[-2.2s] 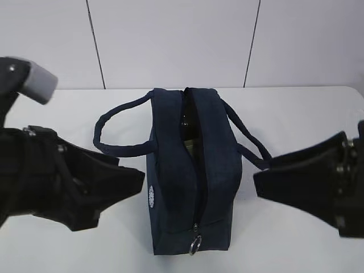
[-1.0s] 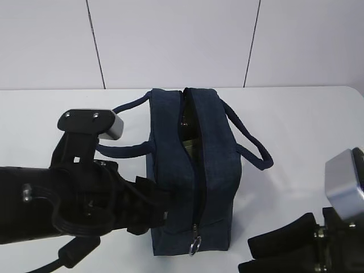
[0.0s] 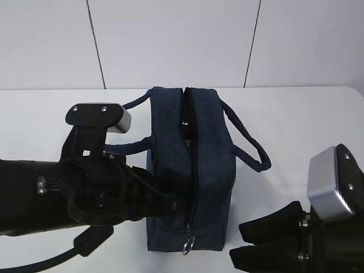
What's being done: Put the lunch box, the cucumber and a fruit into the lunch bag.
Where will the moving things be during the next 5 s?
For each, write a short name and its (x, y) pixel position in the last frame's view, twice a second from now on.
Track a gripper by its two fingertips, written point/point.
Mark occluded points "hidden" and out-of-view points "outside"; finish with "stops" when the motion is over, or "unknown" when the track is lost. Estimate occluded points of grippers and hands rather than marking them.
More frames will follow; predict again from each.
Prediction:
navy blue lunch bag: (189, 167) (190, 167) (190, 167) (190, 167) (192, 165) (192, 163) (192, 161) stops
robot's left gripper: (166, 190)/(166, 190) (167, 189)/(168, 189) (167, 189)/(168, 189) (167, 189)/(168, 189) (175, 184)/(175, 184) stops
robot's right gripper: (229, 259)/(236, 237) outside/(219, 258) outside/(194, 264) (195, 272)/(199, 252) (192, 254)/(197, 235) (196, 240)/(202, 222) (196, 232)/(204, 217) (188, 239)/(196, 227) (194, 236)/(203, 224) (188, 233)/(197, 221) (181, 234)/(190, 222)

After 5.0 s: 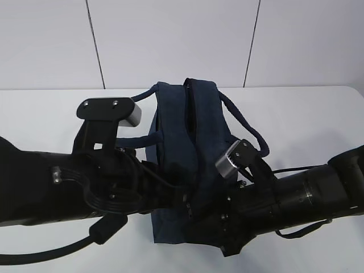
robot's right gripper: (181, 235)/(190, 223) (184, 237)/(193, 224) (183, 255)/(189, 239) (183, 235)/(192, 223) (194, 234)/(203, 222) (188, 237)/(197, 225) (179, 226)/(188, 214) (173, 231)/(181, 220) (171, 235)/(179, 224) (171, 248)/(177, 233) (169, 238)/(175, 225)

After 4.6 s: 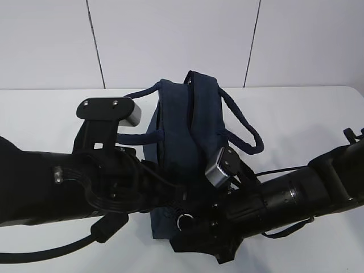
robot's right gripper: (171, 246)/(176, 232) (169, 237)/(175, 225) (169, 236)/(174, 226) (169, 236)/(174, 225) (166, 235)/(171, 225) (166, 235)/(170, 225) (166, 235)/(170, 225) (166, 235)/(170, 225) (166, 235)/(170, 225) (167, 231)/(169, 228) (168, 229)/(169, 229)

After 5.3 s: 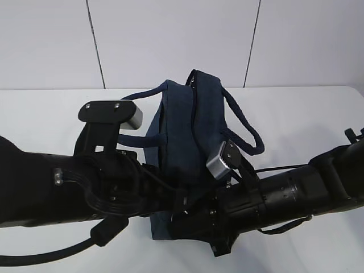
robot's left gripper: (176, 190)/(176, 190) (176, 190)/(176, 190) (176, 191)/(176, 191) (175, 188)/(176, 188) (175, 186)/(175, 186) (174, 183)/(175, 183) stops
robot's right gripper: (167, 231)/(169, 227) (166, 226)/(168, 222) (168, 224)/(168, 224) (169, 225)/(169, 225) (182, 231)/(182, 231) (187, 224)/(187, 224) (194, 229)/(194, 229) (196, 231)/(196, 231) (198, 231)/(198, 231) stops

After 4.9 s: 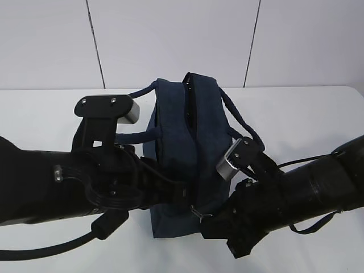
robot's right gripper: (200, 231)/(200, 231) (201, 232)/(201, 232) (200, 223)/(200, 223) (199, 223)/(199, 223) (199, 221)/(199, 221) (199, 215)/(199, 215) (200, 210)/(200, 210) (200, 207)/(200, 207) (201, 199)/(201, 199) (194, 176)/(194, 176) (196, 165)/(196, 165)

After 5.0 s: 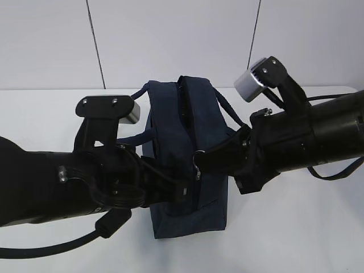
robot's right gripper: (196, 165)/(196, 165) (195, 157)/(195, 157) (194, 143)/(194, 143) (196, 141)/(196, 141) (194, 121)/(194, 121) (194, 117)/(194, 117) (183, 98)/(183, 98) (180, 100)/(180, 100) (184, 94)/(184, 94) (181, 79)/(181, 79) (174, 72)/(174, 72)

